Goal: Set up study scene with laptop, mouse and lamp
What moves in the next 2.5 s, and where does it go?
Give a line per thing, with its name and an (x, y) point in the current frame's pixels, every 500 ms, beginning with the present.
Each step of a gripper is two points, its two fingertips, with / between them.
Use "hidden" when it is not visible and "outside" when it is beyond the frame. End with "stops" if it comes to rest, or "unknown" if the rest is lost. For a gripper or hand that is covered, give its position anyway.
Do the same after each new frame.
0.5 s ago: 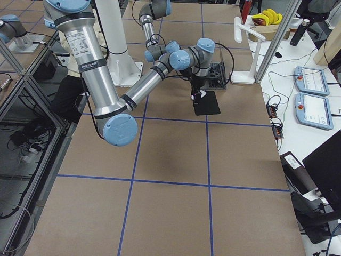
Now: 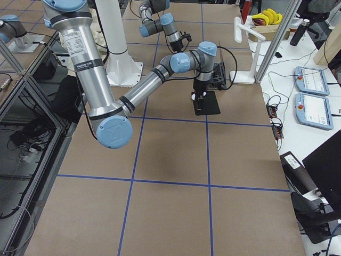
robot's left gripper: (185, 64)/(187, 68) (187, 45)/(188, 50) (198, 27)/(198, 32) (206, 12)/(205, 18) (210, 0)/(208, 6) outside
robot's right gripper: (196, 101)/(198, 112) (202, 111)/(205, 122) (211, 117)/(213, 129) (218, 127)/(221, 141) (217, 141)/(220, 156) (216, 158)/(218, 174)

